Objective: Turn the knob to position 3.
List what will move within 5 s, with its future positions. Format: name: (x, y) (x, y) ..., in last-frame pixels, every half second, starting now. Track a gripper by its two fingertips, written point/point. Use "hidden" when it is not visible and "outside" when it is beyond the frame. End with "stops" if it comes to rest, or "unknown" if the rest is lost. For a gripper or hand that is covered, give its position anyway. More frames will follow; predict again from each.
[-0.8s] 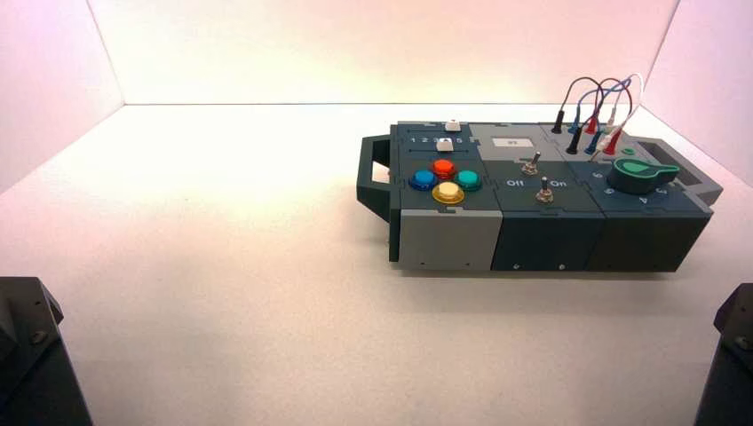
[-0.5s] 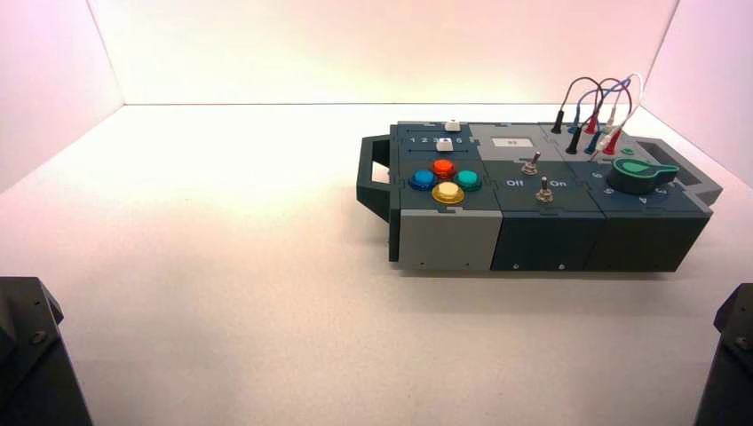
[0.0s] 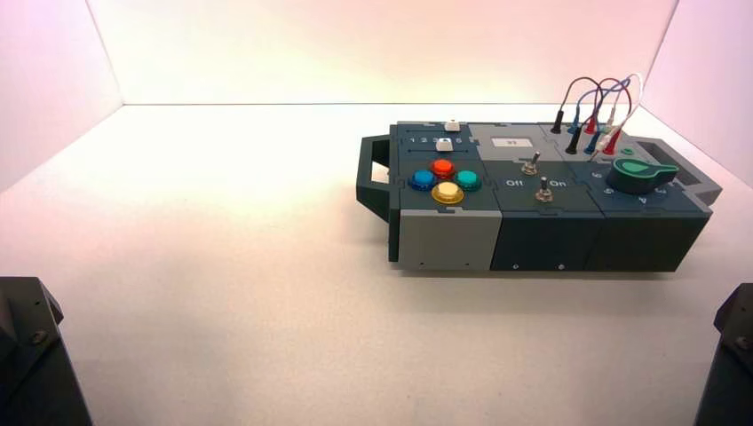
robot's right gripper: outside outside outside outside (727, 79)/(727, 79) (686, 120)/(686, 120) (685, 135)/(685, 135) (675, 150)/(675, 150) (676, 156)/(676, 156) (678, 160)/(678, 160) (676, 164)/(676, 164)

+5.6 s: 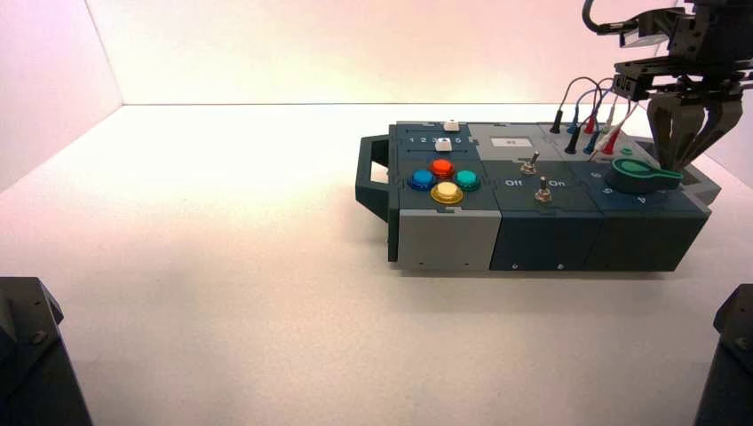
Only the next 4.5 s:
robot's right gripper: (678, 167)/(678, 167) (680, 168)/(680, 168) (683, 172)/(683, 172) (698, 149)/(698, 149) (698, 176)/(698, 176) (686, 176)/(686, 176) (683, 185)/(683, 185) (701, 160)/(701, 160) (684, 134)/(684, 134) (679, 47)/(679, 47)

